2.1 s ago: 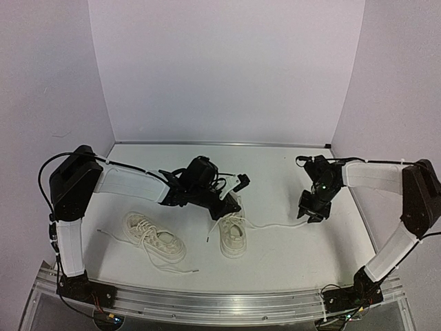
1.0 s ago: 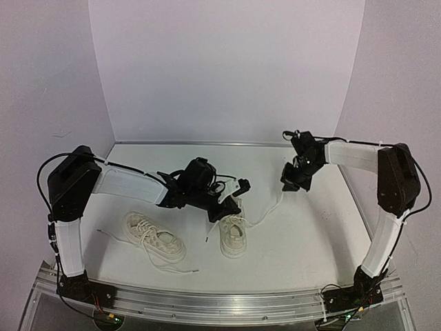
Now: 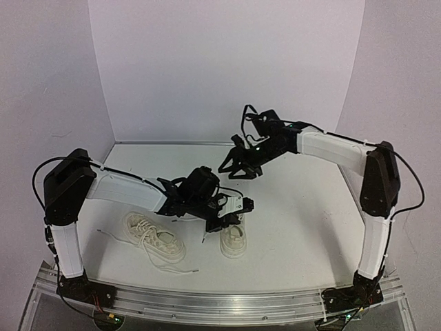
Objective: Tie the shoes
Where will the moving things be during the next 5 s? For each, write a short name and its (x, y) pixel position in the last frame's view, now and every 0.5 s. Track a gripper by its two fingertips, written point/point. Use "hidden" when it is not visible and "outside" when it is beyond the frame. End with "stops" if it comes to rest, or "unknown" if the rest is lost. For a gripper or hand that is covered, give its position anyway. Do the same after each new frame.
white shoelace: (212, 220) (213, 220) (214, 220) (216, 219) (217, 219) (218, 218) (218, 218) (220, 213) (227, 218) (236, 225) (240, 228)
left gripper: (240, 221)/(239, 223) (241, 220)/(240, 223) (242, 219)/(240, 221) (242, 218)/(240, 220) (234, 220)/(230, 222) (209, 217)/(205, 220) (204, 217)/(202, 219) (203, 199)/(201, 202) (227, 215)/(225, 217) (254, 237)/(252, 239) (265, 235)/(261, 238)
right gripper: (218, 172)/(229, 178) (233, 191)/(241, 199) (240, 208)/(246, 215) (238, 213)/(244, 217) (239, 214)/(241, 216) (240, 214)/(241, 216) (240, 214)/(241, 216) (240, 211)/(241, 213) (238, 208)/(239, 210) (236, 204)/(237, 206) (234, 203)/(236, 205)

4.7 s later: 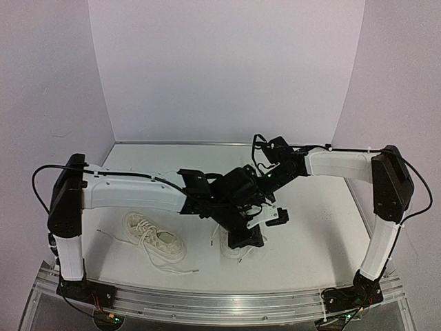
left gripper: (263, 244)/(261, 246) (261, 227)/(256, 231) (225, 208)/(222, 211) (212, 213)/(210, 217) (218, 211)/(216, 214) (229, 204)/(227, 207) (228, 208)/(226, 211) (225, 209)/(224, 212) (222, 208)/(221, 211) (220, 208)/(219, 210) (219, 205)/(218, 208)
right gripper: (235, 203)/(236, 205) (233, 203)/(236, 205) (230, 205)/(232, 207) (216, 208)/(221, 212) (210, 202)/(219, 208) (231, 191)/(239, 196) (231, 206)/(237, 209) (231, 209)/(235, 212) (232, 210)/(234, 212) stops

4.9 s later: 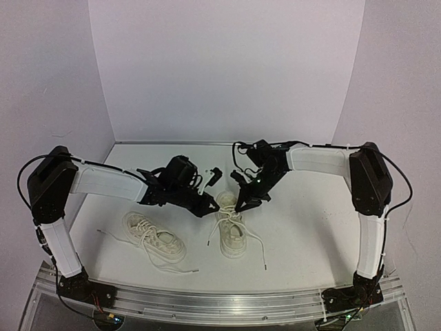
left gripper: (220, 208)/(218, 210) (217, 198)/(216, 201) (217, 194)/(215, 197) (225, 206)/(222, 210) (233, 219)/(230, 223) (234, 217)/(232, 220) (234, 215)/(232, 217) (232, 212)/(231, 214) (231, 210)/(230, 212) (232, 209)/(231, 211) (235, 210)/(233, 213)

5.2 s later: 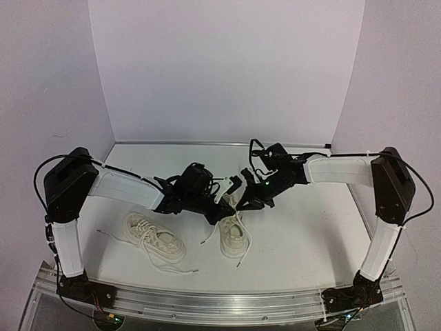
right gripper: (235, 208)/(237, 210) (236, 209)/(238, 211) (238, 209)/(243, 212) (247, 203)/(252, 207) (249, 205)/(252, 210) (243, 210)/(246, 215) (240, 212)/(243, 216) stops

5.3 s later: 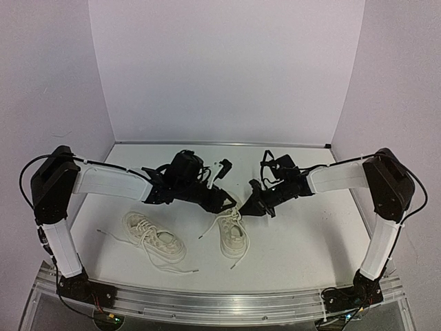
left gripper: (236, 202)/(234, 206) (239, 207)/(238, 210) (232, 206)/(230, 208) (226, 205)/(225, 208) (225, 208)/(223, 211) (223, 210)/(222, 213) (224, 210)/(222, 213) (229, 214)/(228, 217) (237, 223)/(235, 226) (242, 233)/(240, 237) (225, 182)/(223, 186)
right gripper: (238, 212)/(241, 215) (240, 212)/(242, 216) (248, 215)/(251, 217) (255, 217)/(257, 219) (258, 217)/(260, 220) (257, 215)/(261, 218) (254, 210)/(260, 216) (246, 206)/(253, 213) (233, 203)/(238, 208) (225, 192)/(232, 202) (237, 196)/(245, 204)

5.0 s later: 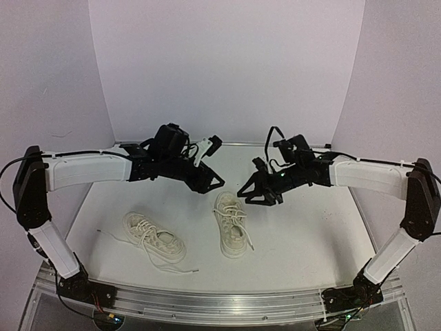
left gripper: (225, 181)/(223, 185) (236, 197)/(234, 200) (245, 210)/(243, 214) (235, 213)/(233, 217) (227, 213)/(225, 217) (226, 211)/(225, 215) (226, 208)/(224, 211) (227, 205)/(225, 209) (231, 205)/(229, 208) (234, 208)/(232, 210) (233, 208)/(232, 211)
right gripper: (237, 195)/(245, 203) (238, 211)/(246, 218) (239, 225)/(246, 230) (242, 222)/(250, 228) (239, 208)/(245, 213) (236, 207)/(243, 213) (235, 205)/(241, 210) (232, 203)/(235, 205) (228, 203)/(230, 205) (227, 202)/(229, 205) (234, 198)/(240, 204)

